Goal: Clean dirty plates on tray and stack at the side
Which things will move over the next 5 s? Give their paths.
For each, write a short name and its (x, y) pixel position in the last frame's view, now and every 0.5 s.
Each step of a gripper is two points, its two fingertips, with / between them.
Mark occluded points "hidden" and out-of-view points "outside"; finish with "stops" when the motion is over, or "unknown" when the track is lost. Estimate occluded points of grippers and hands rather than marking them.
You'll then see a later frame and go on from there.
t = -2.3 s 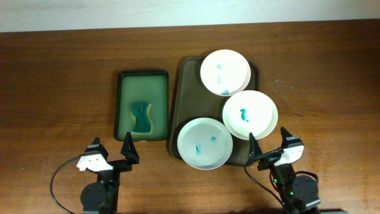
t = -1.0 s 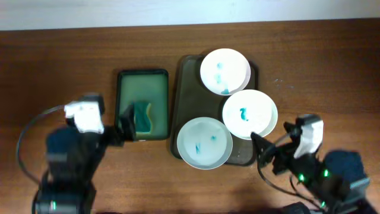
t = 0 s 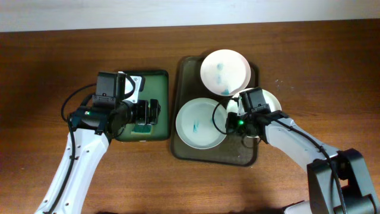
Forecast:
green and yellow sponge: (141, 117) (141, 117) (141, 117) (141, 117) (143, 114) (170, 113) (207, 131) (212, 143) (200, 124) (181, 110) (164, 101)
pale blue plate: (202, 123) (204, 128) (204, 130) (205, 134) (207, 135) (207, 135) (207, 136) (208, 136) (207, 128) stops
cream white plate: (254, 113) (256, 112) (256, 112) (257, 112) (257, 112) (257, 112) (257, 112) (257, 112) (260, 110) (262, 109) (265, 108)
robot's left gripper: (131, 107)/(159, 109) (132, 112)/(159, 113) (129, 110)/(158, 112) (129, 110)/(158, 112) (139, 122)/(148, 120) (151, 111)/(151, 111) (211, 129)/(211, 129) (217, 143)/(217, 143) (190, 127)/(190, 127) (220, 128)/(220, 128) (154, 96)/(154, 96)
robot's right gripper: (227, 125)/(228, 125) (227, 143)/(232, 146) (228, 142)/(229, 143) (229, 139)/(233, 140) (232, 138)/(232, 138) (232, 138)/(232, 138) (232, 138)/(233, 138) (233, 138)/(234, 138) (229, 136)/(230, 137) (235, 136)/(235, 136) (233, 135)/(233, 135)

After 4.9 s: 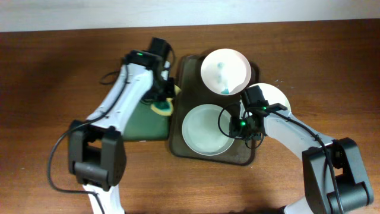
green and yellow sponge: (165, 100) (158, 105) (152, 109) (148, 111) stops
pale blue plate: (208, 130) (212, 122) (216, 114) (218, 108) (245, 109) (318, 115) stops
cream white plate: (265, 108) (265, 108) (265, 108) (265, 108) (265, 108) (265, 108) (271, 112) (277, 116) (282, 123) (271, 134) (243, 136)
robot's left gripper: (169, 102)/(169, 102) (127, 92)/(156, 89) (123, 92)/(155, 88) stops
robot's right gripper: (233, 134)/(234, 134) (249, 117)/(250, 117) (243, 114)/(243, 114) (243, 114)/(243, 114) (263, 105)/(264, 105) (335, 129)/(338, 135) (275, 131)/(280, 134) (246, 128)/(253, 131) (278, 137)/(285, 144) (279, 143)/(290, 154) (277, 148)/(277, 148)

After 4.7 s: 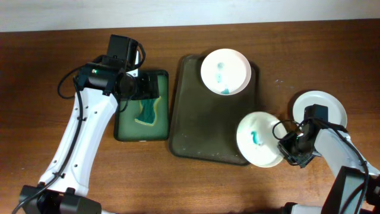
green and yellow sponge: (148, 111) (148, 111) (148, 111) (148, 111) (146, 104) (144, 96) (177, 102) (211, 122) (204, 122) (221, 127) (199, 123)
cream white plate: (262, 139) (230, 135) (222, 134) (220, 133) (219, 133) (219, 133) (218, 129) (217, 128) (215, 127) (216, 126) (211, 127)
robot's left gripper: (123, 92)/(155, 89) (123, 92)/(155, 89) (123, 92)/(155, 89) (139, 108)/(154, 108) (149, 113)/(149, 113) (143, 92)/(143, 92) (177, 97)/(177, 97) (222, 127)/(222, 127) (196, 118)/(196, 118) (225, 126)/(225, 126) (189, 119)/(189, 119)
robot's right gripper: (281, 155)/(283, 156) (261, 144)/(261, 144) (242, 126)/(253, 126) (242, 128)/(255, 128) (248, 127)/(261, 127) (243, 132)/(252, 132) (243, 128)/(243, 128) (241, 129)/(241, 129) (238, 129)/(238, 129) (240, 130)/(240, 130) (236, 131)/(236, 131)

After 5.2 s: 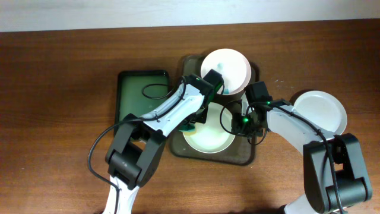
green and yellow sponge: (192, 121) (148, 101) (143, 109) (139, 117) stops
cream white plate: (210, 128) (214, 128) (219, 123) (224, 118) (228, 114) (231, 111) (234, 108) (234, 108) (235, 108) (269, 107) (310, 114)
robot's left gripper: (186, 119)/(186, 119) (135, 102)/(135, 102) (123, 101)/(144, 97) (112, 95)/(144, 88) stops
robot's right gripper: (235, 131)/(235, 131) (237, 132)/(238, 132) (256, 121)/(256, 121) (257, 115)/(257, 115) (257, 113)/(257, 113) (261, 111)/(261, 111) (261, 111)/(261, 111) (261, 111)/(261, 111) (257, 111)/(257, 111) (278, 111)/(278, 111) (334, 130)/(342, 143)

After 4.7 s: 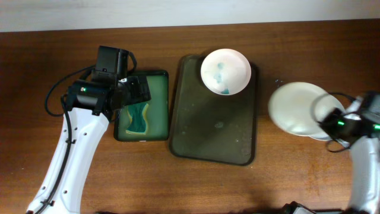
green and yellow sponge: (138, 119) (138, 119) (138, 119) (138, 119) (138, 119) (138, 119) (138, 120) (138, 111) (138, 107) (137, 114) (175, 124)
cream white plate: (300, 109) (319, 118) stops
pale pink plate: (226, 72) (226, 72) (224, 79) (221, 95) (215, 124) (214, 130) stops
robot's left gripper: (112, 95)/(144, 88) (112, 95)/(144, 88) (112, 95)/(144, 88) (112, 95)/(144, 88) (112, 95)/(144, 88) (114, 100)/(145, 93) (135, 119)/(144, 117) (142, 106)/(142, 106) (135, 89)/(135, 89) (140, 105)/(140, 105) (202, 112)/(202, 112)
robot's right gripper: (325, 124)/(325, 124) (309, 89)/(319, 97) (245, 74)/(257, 75) (256, 77)/(256, 77) (240, 135)/(241, 135) (238, 119)/(252, 121) (239, 121)/(253, 122) (239, 122)/(253, 123) (239, 122)/(254, 124) (239, 123)/(254, 125) (239, 135)/(251, 136)

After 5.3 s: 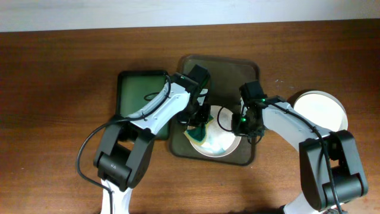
green and yellow sponge: (199, 130) (213, 132) (217, 132) (196, 125) (194, 123) (193, 122) (147, 99) (142, 116) stops
pale pink plate: (215, 131) (216, 128) (215, 128) (211, 125) (211, 125) (211, 124) (211, 124) (216, 122) (217, 109) (220, 108) (222, 107)
robot's left gripper: (202, 125)/(202, 125) (223, 129)/(223, 129) (228, 131)/(228, 131) (191, 120)/(191, 120) (230, 121)/(230, 121) (203, 124)/(203, 124) (149, 90)/(149, 90) (134, 102)/(151, 100) (106, 87)/(142, 82) stops
robot's right gripper: (235, 132)/(239, 133) (240, 129)/(240, 129) (240, 129)/(240, 129) (235, 129)/(235, 129) (238, 129)/(238, 129) (236, 129)/(236, 129) (236, 130)/(236, 130) (243, 120)/(243, 120) (244, 110)/(244, 110) (246, 109)/(247, 109) (247, 109)/(247, 109)

